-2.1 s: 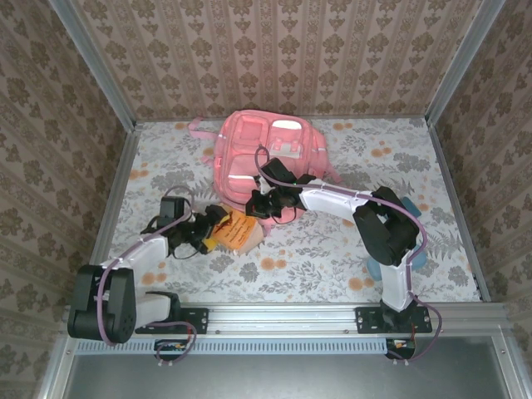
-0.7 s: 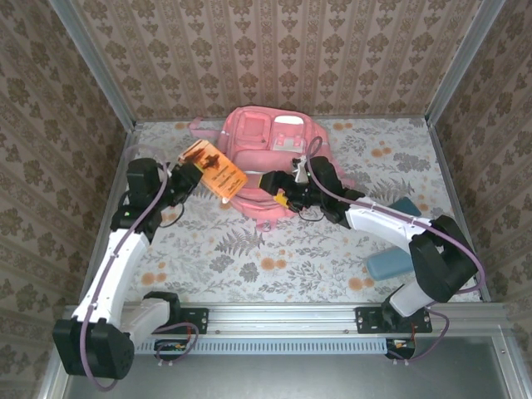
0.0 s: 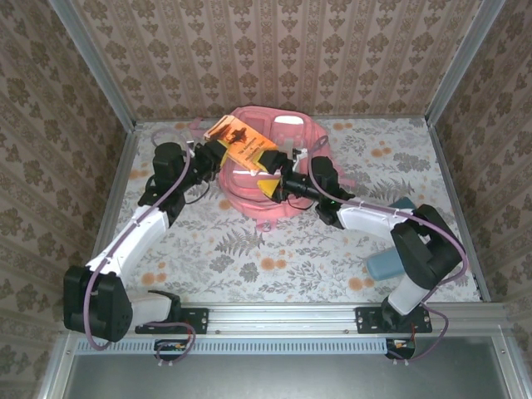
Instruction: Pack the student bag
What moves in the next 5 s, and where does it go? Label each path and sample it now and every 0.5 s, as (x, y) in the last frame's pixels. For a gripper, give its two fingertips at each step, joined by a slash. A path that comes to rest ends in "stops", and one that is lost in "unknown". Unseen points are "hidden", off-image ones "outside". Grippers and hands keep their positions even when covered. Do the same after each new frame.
orange paperback book: (240, 144) (244, 154) (278, 163) (304, 171) (322, 178) (348, 182) (365, 186) (366, 189) (364, 188) (344, 190) (312, 186)
pink backpack: (273, 161) (273, 161) (273, 161) (273, 161) (278, 165) (283, 170) (285, 173) stops
robot's left gripper: (227, 149)/(227, 146) (233, 156)/(233, 153) (222, 179)/(234, 159) (235, 166)/(252, 155) (247, 180)/(265, 172) (275, 200)/(296, 199) (292, 190)/(307, 202) (292, 191)/(301, 201) (296, 178)/(296, 179) (291, 146)/(291, 146) (291, 144)/(291, 144)
robot's right gripper: (254, 160)/(258, 181) (261, 155)/(262, 167) (288, 166)/(289, 170) (316, 172)/(320, 175) (329, 179)/(333, 182) (360, 185)/(364, 188) (375, 187)/(379, 191) (373, 191)/(377, 194) (376, 191)/(381, 194) (360, 193)/(363, 197) (320, 186)/(322, 190)

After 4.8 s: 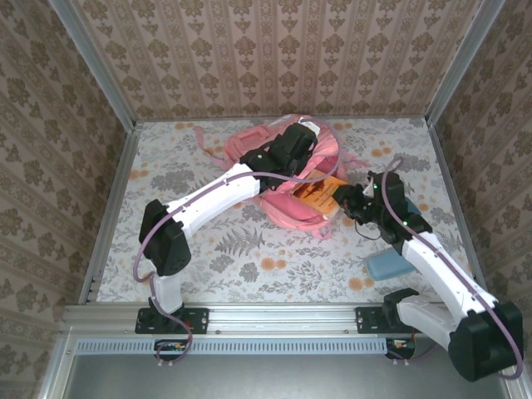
orange paperback book: (320, 193) (300, 175) (282, 169) (278, 168) (277, 168) hidden hidden hidden hidden hidden hidden
pink backpack: (288, 170) (288, 172) (282, 172) (277, 173) (276, 172) (283, 168) stops
robot's left gripper: (292, 145)/(293, 145) (288, 143)/(288, 143) (278, 143)/(278, 143) (269, 142)/(269, 142) (277, 149)/(277, 149) (292, 148)/(307, 150) (223, 178)/(239, 170) (185, 210)/(207, 194) (185, 210)/(206, 194) (196, 207)/(215, 191) (225, 208)/(238, 194)
robot's right gripper: (332, 194)/(335, 197) (309, 174)/(311, 178) (287, 162)/(294, 175) (288, 170)/(293, 179) (319, 187)/(324, 194) (346, 197)/(360, 205) (286, 206)/(304, 207) (257, 222)/(271, 222) (262, 215)/(272, 216) (267, 213)/(270, 213) (263, 213)/(265, 213)

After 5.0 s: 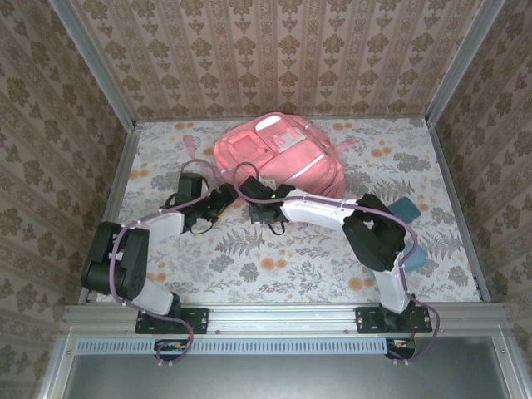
pink backpack: (281, 165) (281, 165) (281, 165) (273, 167) (266, 169) (258, 171) stops
robot's left gripper: (226, 208)/(238, 194) (245, 201)/(250, 193) (250, 195)/(251, 194) (240, 195)/(240, 194) (195, 196)/(207, 182) (210, 216)/(217, 203) (226, 215)/(232, 205) (229, 214)/(229, 213) stops
robot's right gripper: (263, 213)/(265, 213) (262, 215)/(264, 215) (276, 216)/(276, 216) (300, 222)/(300, 222) (246, 227)/(247, 227) (235, 224)/(235, 224) (235, 225)/(235, 225) (244, 227)/(244, 227) (277, 226)/(278, 226) (250, 228)/(262, 226) (247, 225)/(259, 224)

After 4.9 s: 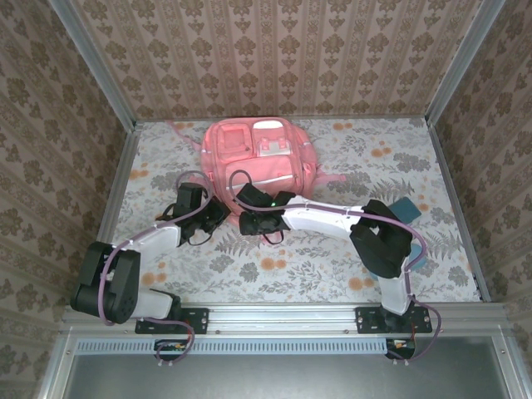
pink backpack: (258, 173) (258, 172) (258, 172) (256, 173) (249, 174) (246, 174) (246, 175) (247, 176) stops
robot's left gripper: (229, 211)/(229, 211) (230, 212)/(230, 211) (229, 212)/(229, 212) (219, 211)/(219, 210) (196, 212)/(206, 199) (210, 220)/(216, 207) (216, 218)/(220, 208) (218, 217)/(218, 217) (215, 218)/(215, 218) (214, 218)/(214, 218) (207, 221)/(216, 208)
robot's right gripper: (247, 226)/(259, 225) (252, 219)/(256, 218) (257, 219)/(257, 219) (281, 215)/(281, 215) (239, 217)/(239, 217) (232, 220)/(232, 220) (231, 224)/(231, 224) (244, 226)/(245, 226) (288, 210)/(288, 210) (300, 198)/(300, 198) (309, 193)/(309, 193)

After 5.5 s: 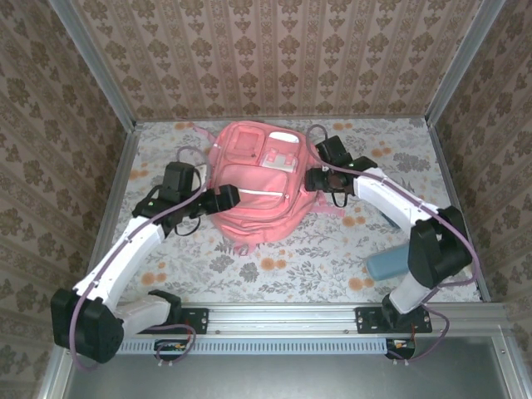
robot's left gripper: (215, 201)/(237, 196) (247, 192)/(268, 207) (264, 193)/(274, 210) (254, 194)/(262, 210) (257, 199)/(261, 211) (257, 194)/(257, 195) (249, 196)/(250, 196) (245, 193)/(245, 193) stops
robot's right gripper: (311, 183)/(332, 183) (310, 179)/(339, 183) (325, 177)/(352, 185) (326, 180)/(353, 189) (324, 184)/(351, 192) (320, 185)/(345, 189) (288, 182)/(306, 184) (276, 176)/(292, 178) (277, 192)/(288, 193) (285, 190)/(293, 189) (286, 192)/(288, 192)

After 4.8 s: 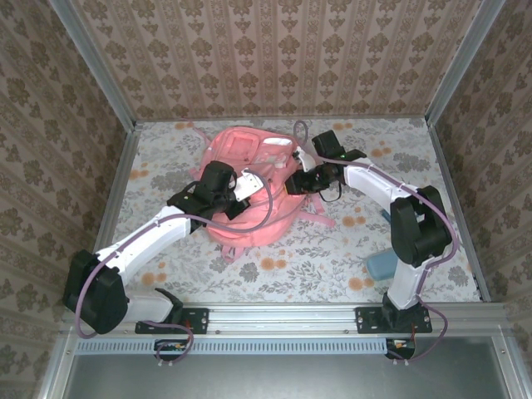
pink backpack: (254, 185) (254, 185) (260, 183) (272, 183) (277, 183) stops
robot's left gripper: (245, 192)/(245, 193) (244, 192)/(245, 192) (253, 189)/(253, 189) (251, 177)/(264, 192) (256, 184)/(266, 199) (264, 194)/(266, 198) (265, 188)/(265, 188) stops
robot's right gripper: (285, 191)/(291, 190) (287, 192)/(287, 191) (279, 203)/(280, 203) (303, 193)/(304, 193) (313, 190)/(313, 190) (314, 191)/(314, 191) (308, 203)/(308, 203) (283, 208)/(283, 208) (304, 190)/(321, 194) (303, 176)/(317, 189) (300, 172)/(314, 189)

